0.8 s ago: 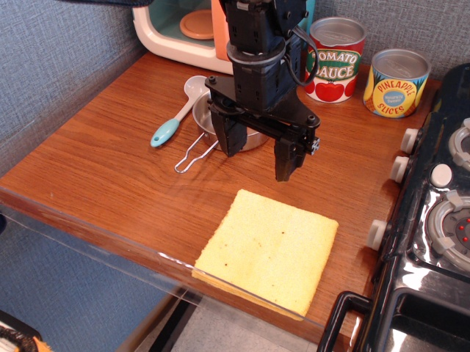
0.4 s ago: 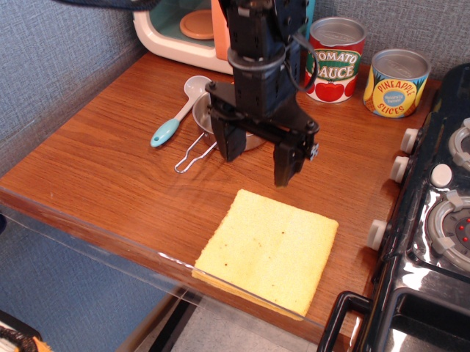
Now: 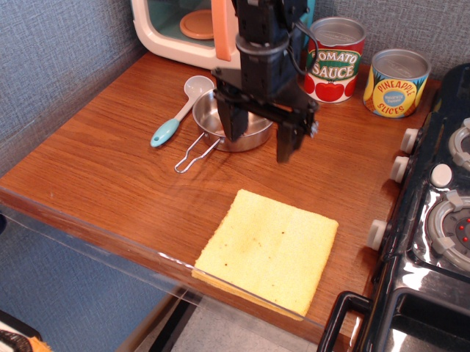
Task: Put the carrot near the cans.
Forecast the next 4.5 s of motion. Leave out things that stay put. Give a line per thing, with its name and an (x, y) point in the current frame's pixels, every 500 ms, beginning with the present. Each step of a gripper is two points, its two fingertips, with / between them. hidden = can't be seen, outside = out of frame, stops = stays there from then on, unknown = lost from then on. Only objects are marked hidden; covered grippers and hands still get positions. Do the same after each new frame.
orange toy carrot: hidden (234, 110) (235, 110) (241, 111) (272, 116) (308, 121) (343, 127) (352, 131) stops
black robot gripper: (234, 140)/(283, 161) (221, 91)/(267, 106) (220, 99)/(264, 112) (225, 110)/(259, 119) (256, 114)/(286, 123) (292, 119)/(321, 129) (328, 123)/(357, 135) (334, 122)/(371, 137) (330, 92)/(379, 108) (316, 75)/(372, 91)

